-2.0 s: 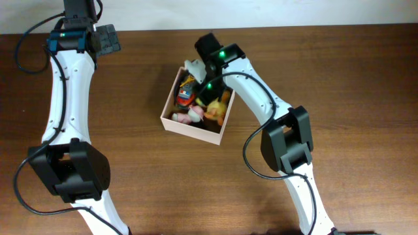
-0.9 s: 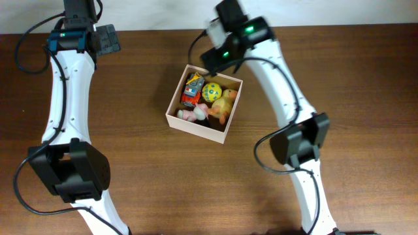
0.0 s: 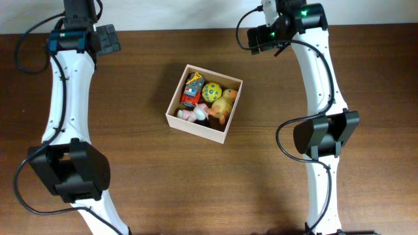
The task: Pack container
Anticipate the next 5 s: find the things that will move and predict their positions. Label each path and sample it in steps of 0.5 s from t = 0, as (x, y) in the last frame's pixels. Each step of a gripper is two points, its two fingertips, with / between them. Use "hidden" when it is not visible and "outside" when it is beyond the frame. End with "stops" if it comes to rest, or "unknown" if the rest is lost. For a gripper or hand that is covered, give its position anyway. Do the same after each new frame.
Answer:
robot's right gripper: (250, 45)/(278, 37) (250, 45)/(278, 37) (250, 44)/(278, 37) outside outside outside (342, 4)/outside (316, 105)/(364, 94) (299, 136)/(339, 130) (295, 142)/(332, 136) (292, 145)/(327, 139)

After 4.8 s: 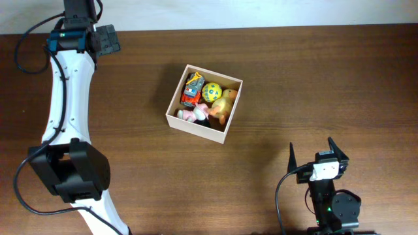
robot's left gripper: (74, 49)/(108, 41) (74, 49)/(108, 41) (74, 49)/(108, 41) (74, 49)/(108, 41) (74, 50)/(108, 42) (73, 43)/(109, 35) outside/(55, 51) (38, 113)/(85, 99) (82, 131)/(120, 124) (89, 142)/(126, 136) (94, 144)/(130, 140)

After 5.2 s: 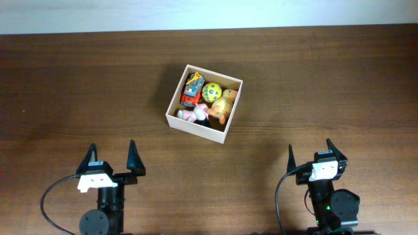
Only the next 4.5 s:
robot's left gripper: (95, 144)/(131, 141) (104, 145)/(138, 144) (108, 150)/(141, 148) stops

